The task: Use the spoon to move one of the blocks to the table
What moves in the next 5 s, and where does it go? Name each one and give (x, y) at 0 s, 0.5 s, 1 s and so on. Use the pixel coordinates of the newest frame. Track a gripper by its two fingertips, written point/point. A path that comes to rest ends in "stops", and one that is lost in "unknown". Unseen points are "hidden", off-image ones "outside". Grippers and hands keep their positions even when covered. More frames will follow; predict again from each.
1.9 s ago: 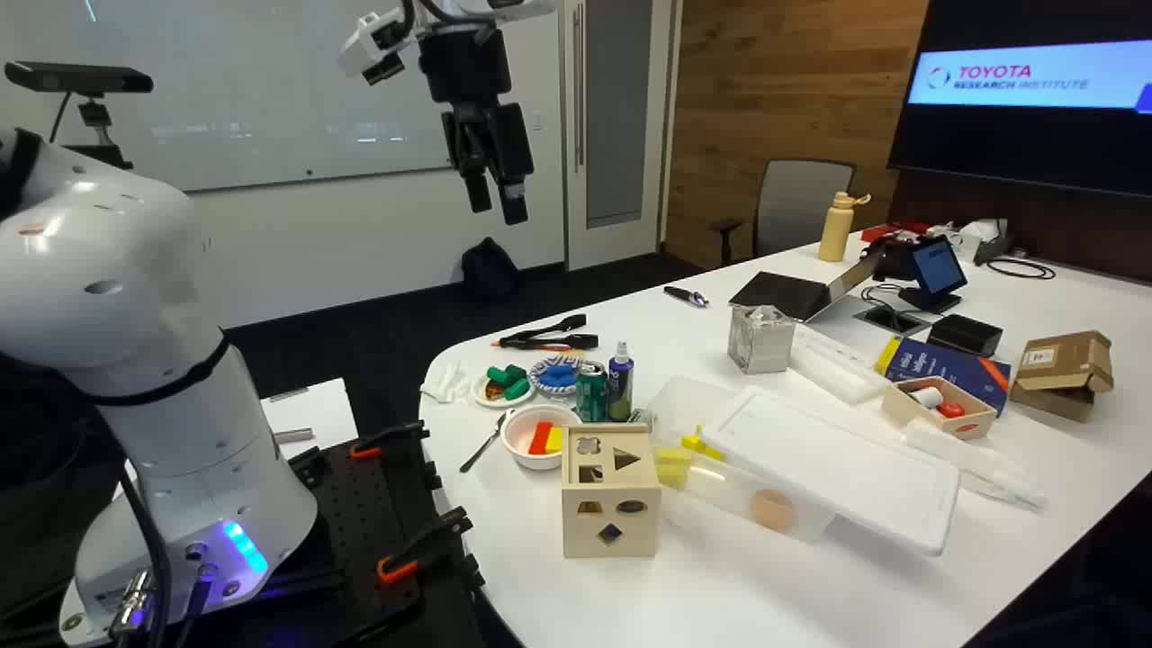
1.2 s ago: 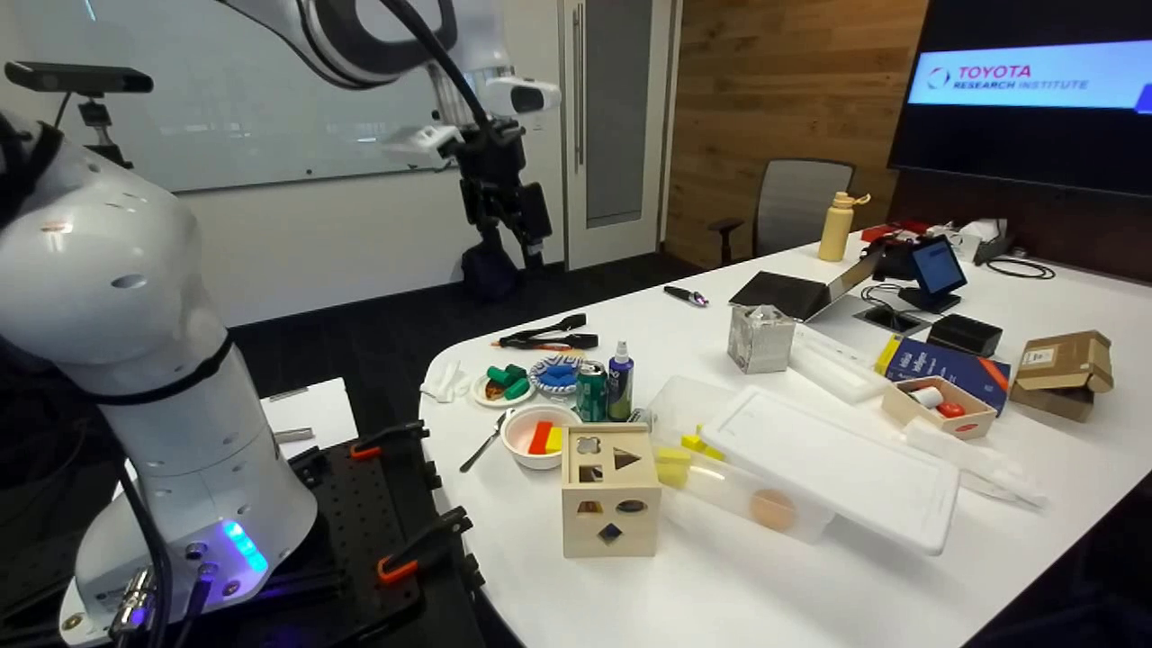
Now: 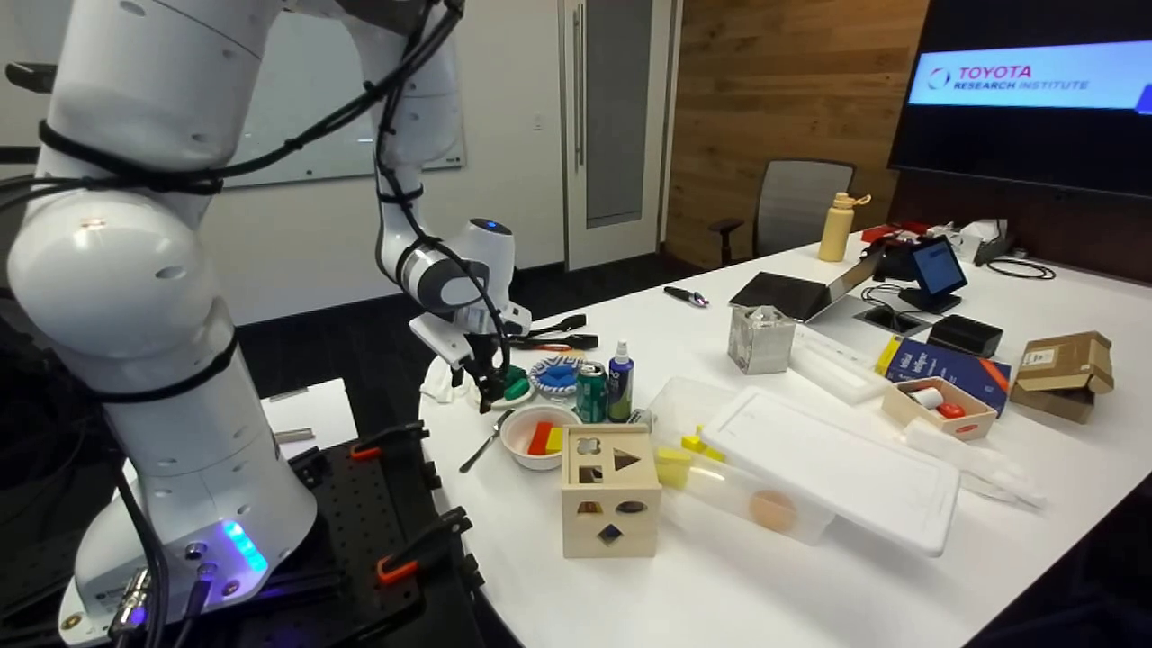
metal spoon: (484, 441) (484, 441) (484, 441) (484, 441) (484, 441) (486, 441) (487, 438) (493, 412) (508, 403) (527, 419) (532, 429)
gripper: (486, 409)/(460, 386) (480, 438)/(458, 413) (486, 448)/(460, 424) (493, 454)/(462, 434) (499, 454)/(470, 439) (488, 454)/(478, 449) (486, 452)/(482, 450) (483, 422)/(479, 421) (520, 390)/(515, 389) (528, 418)/(524, 417) (524, 429)/(520, 429)

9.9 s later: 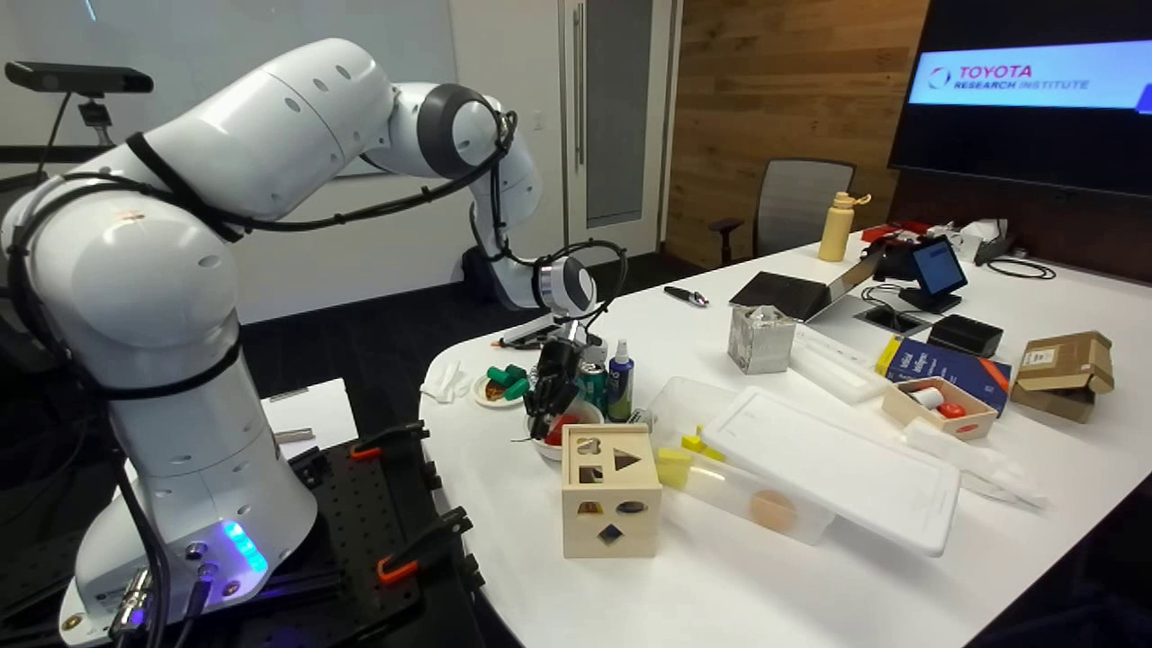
gripper: (540, 438)/(537, 439) (541, 440)/(537, 441) (560, 444)/(556, 445) (566, 439)/(562, 441) (561, 433)/(557, 435) (554, 434)/(550, 436) (545, 435)/(541, 437) (539, 437)/(535, 438) (537, 440)/(534, 439) (539, 435)/(536, 434) (539, 418)/(535, 418)

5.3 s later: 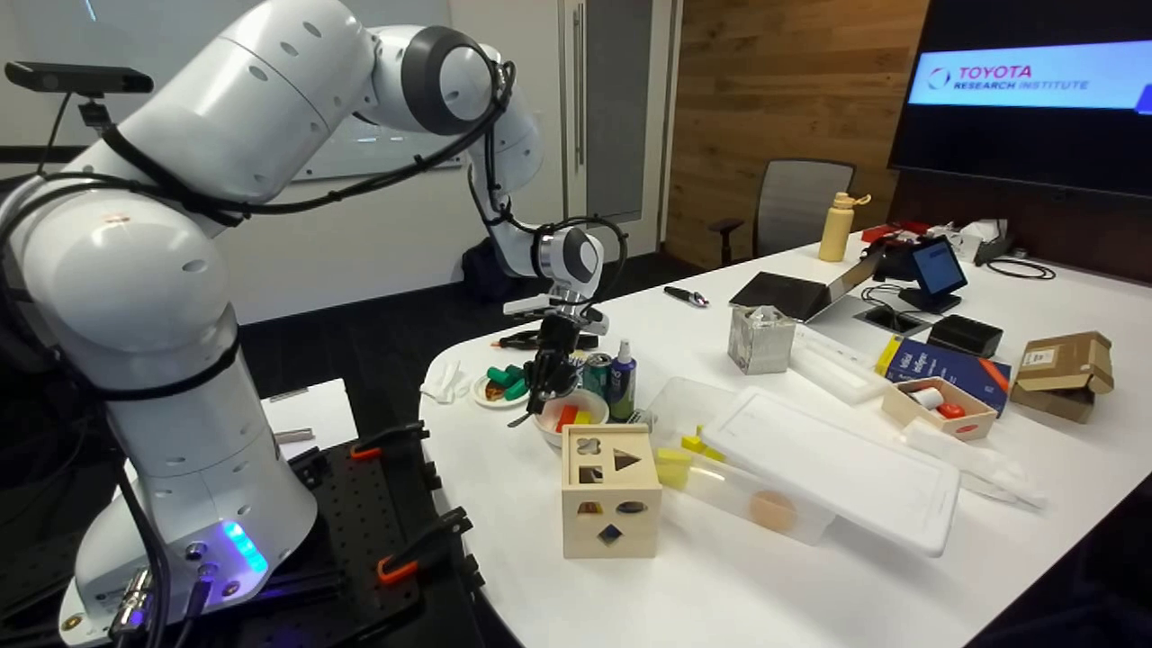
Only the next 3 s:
metal spoon: (536, 409) (513, 417) (492, 434) (487, 443) stops
gripper: (536, 413)/(533, 413) (514, 423)/(510, 422) (492, 441)/(488, 440) (488, 452)/(482, 450) (501, 453)/(476, 443) (518, 421)/(484, 409) (532, 370)/(498, 360)

